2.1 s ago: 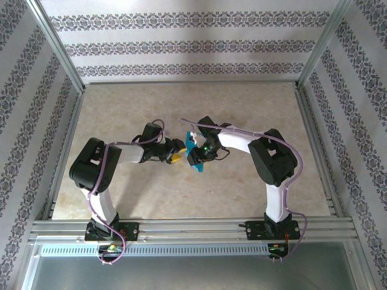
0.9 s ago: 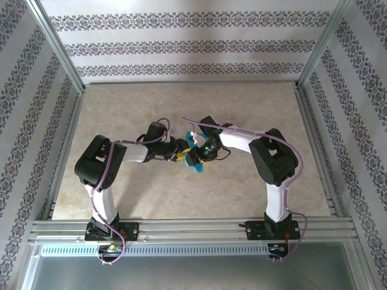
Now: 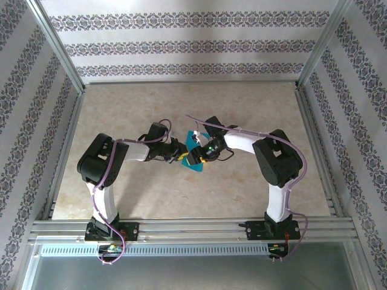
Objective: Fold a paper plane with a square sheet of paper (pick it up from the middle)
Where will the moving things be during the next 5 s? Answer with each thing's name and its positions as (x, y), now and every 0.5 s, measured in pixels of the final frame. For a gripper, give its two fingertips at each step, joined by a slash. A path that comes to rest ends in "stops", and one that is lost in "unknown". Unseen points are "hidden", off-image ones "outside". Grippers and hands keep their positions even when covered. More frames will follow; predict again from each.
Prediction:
robot's left gripper: (188, 154)/(189, 153) (188, 155)/(188, 155) (187, 155)/(187, 155) (187, 153)/(187, 153) (187, 153)/(187, 152) (187, 153)/(187, 152) (173, 150)/(178, 144) (186, 146)/(190, 143) (188, 150)/(190, 149) stops
robot's right gripper: (189, 163)/(199, 162) (196, 152)/(202, 153) (195, 152)/(202, 153) (197, 161)/(205, 155) (188, 167)/(195, 156) (190, 160)/(194, 154) (190, 164)/(192, 162) (189, 173)/(191, 171) (191, 173)/(193, 171) (194, 166)/(196, 164) (196, 164)/(199, 163)

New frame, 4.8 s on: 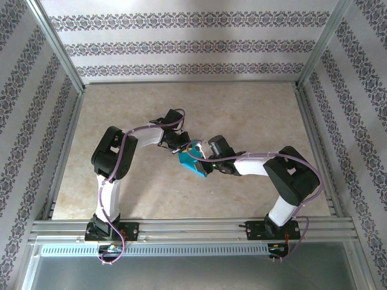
robot's left gripper: (189, 150)/(191, 149) (190, 150)/(191, 149) (190, 150)/(191, 149) (190, 150)/(191, 149) (190, 150)/(191, 149) (191, 150)/(191, 149) (191, 150)/(192, 149) (191, 150)/(192, 150) (190, 149)/(192, 148) (180, 154)/(184, 151) (187, 166)/(193, 161)

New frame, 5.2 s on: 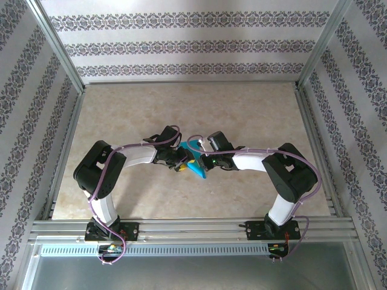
robot's left gripper: (187, 166)/(193, 162) (187, 166)/(193, 162) (187, 167)/(193, 161) (186, 167)/(192, 162) (186, 167)/(192, 162) (186, 167)/(192, 162) (186, 167)/(192, 162) (178, 156)/(185, 150) (186, 152)/(190, 150) stops
robot's right gripper: (199, 162)/(202, 161) (199, 155)/(204, 154) (196, 157)/(202, 158) (196, 162)/(201, 164) (198, 166)/(202, 167) (196, 167)/(199, 168) (196, 166)/(197, 167) (197, 165)/(197, 165) (197, 164)/(197, 164) stops

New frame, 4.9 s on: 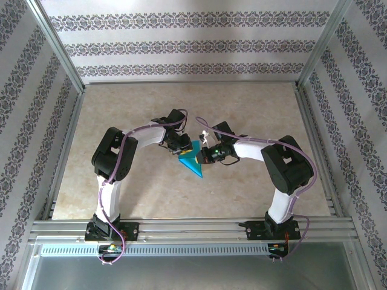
robot's left gripper: (187, 152)/(190, 151) (188, 152)/(190, 151) (188, 152)/(191, 150) (184, 147)/(187, 145) (192, 159)/(194, 157) (192, 164)/(194, 163) (191, 166)/(193, 164) stops
robot's right gripper: (196, 161)/(197, 161) (198, 162)/(198, 162) (198, 163)/(198, 163) (198, 163)/(198, 163) (198, 163)/(198, 163) (198, 163)/(198, 163) (198, 163)/(198, 163) (198, 163)/(198, 163) (197, 155)/(200, 155) (195, 172)/(196, 172) (196, 175)/(196, 175)

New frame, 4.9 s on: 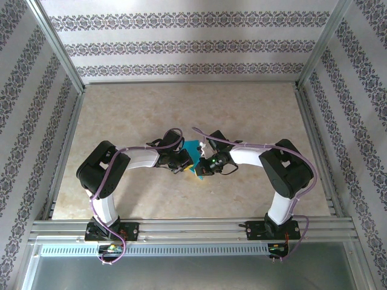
robot's left gripper: (191, 167)/(192, 166) (190, 167)/(192, 166) (191, 166)/(192, 166) (191, 166)/(192, 165) (191, 163)/(193, 162) (189, 164)/(191, 163) (176, 157)/(178, 156) (180, 151)/(183, 150) (187, 151)/(189, 151) (184, 156)/(186, 155) (183, 157)/(184, 157)
robot's right gripper: (196, 175)/(196, 175) (196, 176)/(196, 176) (204, 182)/(204, 182) (197, 173)/(198, 173) (198, 175)/(199, 175) (199, 175)/(199, 175) (198, 173)/(199, 173) (196, 170)/(196, 170) stops

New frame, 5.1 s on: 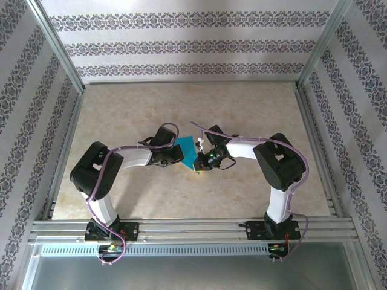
robot's left gripper: (182, 158)/(182, 158) (181, 158)/(182, 158) (181, 158)/(182, 158) (182, 158)/(182, 158) (178, 149)/(183, 146) (169, 160)/(175, 155) (174, 162)/(178, 158) (177, 156)/(181, 153) (175, 158)/(180, 153) stops
robot's right gripper: (195, 170)/(195, 170) (188, 163)/(188, 163) (187, 166)/(187, 166) (201, 175)/(201, 175) (199, 161)/(204, 160) (189, 157)/(193, 157) stops

